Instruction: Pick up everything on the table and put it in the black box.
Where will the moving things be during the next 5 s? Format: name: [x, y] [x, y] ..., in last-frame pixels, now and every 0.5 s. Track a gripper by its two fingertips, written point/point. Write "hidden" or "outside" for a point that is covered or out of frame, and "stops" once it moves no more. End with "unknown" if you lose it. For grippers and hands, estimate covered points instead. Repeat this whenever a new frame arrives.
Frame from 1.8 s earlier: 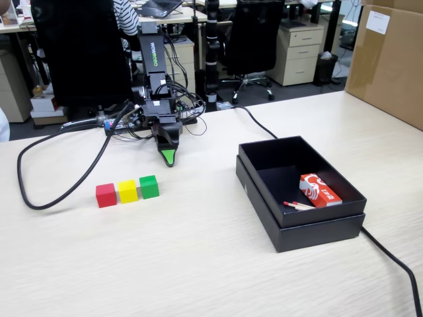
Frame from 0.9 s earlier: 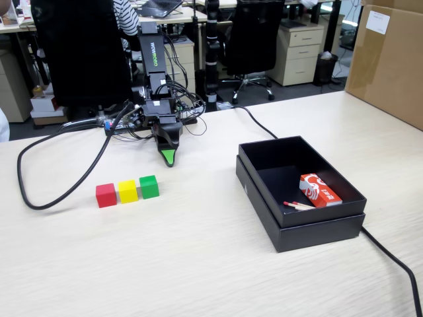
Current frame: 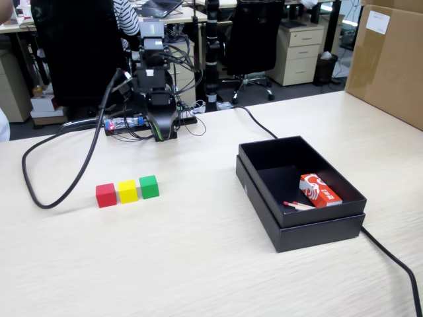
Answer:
red cube: [106, 195] [106, 195] [106, 195] [106, 195] [102, 184] [99, 173] [138, 146] [231, 122] [279, 145] [280, 170] [279, 186]
black robot gripper: [161, 139]/[166, 139] [132, 132]/[131, 135] [106, 151]/[101, 162] [104, 188]/[96, 200] [101, 180]/[94, 191] [98, 172]/[91, 181] [134, 149]/[134, 153] [221, 128]/[234, 127] [269, 149]/[287, 149] [271, 161]/[293, 161] [253, 149]/[279, 147]

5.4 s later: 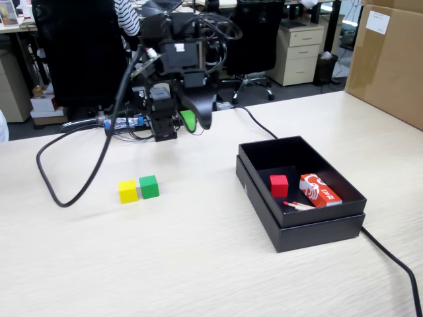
yellow cube: [128, 192] [128, 192] [128, 192] [128, 192] [125, 187] [155, 150] [251, 122] [277, 152] [278, 165] [277, 169] [277, 173]
black robot gripper: [192, 132]/[206, 128] [137, 149]/[139, 159] [125, 182]/[121, 193] [125, 190]/[118, 201] [121, 187]/[114, 196] [145, 151]/[148, 155] [239, 127]/[252, 124] [266, 156]/[282, 157] [237, 158]/[251, 162] [199, 151]/[211, 157] [161, 144]/[171, 151]

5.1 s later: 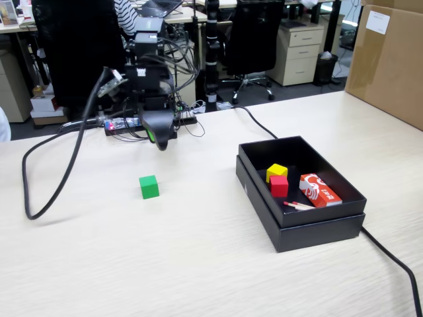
green cube: [149, 187] [149, 187] [149, 187] [149, 187] [147, 188] [181, 142] [273, 129] [275, 146] [278, 163] [278, 166] [278, 166]
black robot gripper: [153, 143]/[163, 150] [147, 168]/[151, 176] [148, 177]/[150, 186] [148, 186]/[149, 195] [146, 187]/[144, 194] [173, 140]/[182, 145] [262, 131]/[279, 130] [246, 117]/[262, 104] [230, 103]/[245, 78] [197, 123]/[205, 105] [174, 146]/[175, 134]

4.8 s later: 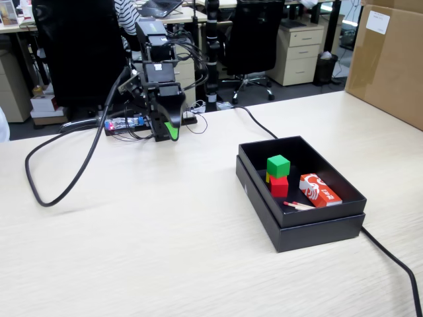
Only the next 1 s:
black robot gripper: [174, 140]/[177, 128] [173, 154]/[174, 141] [173, 166]/[174, 148]

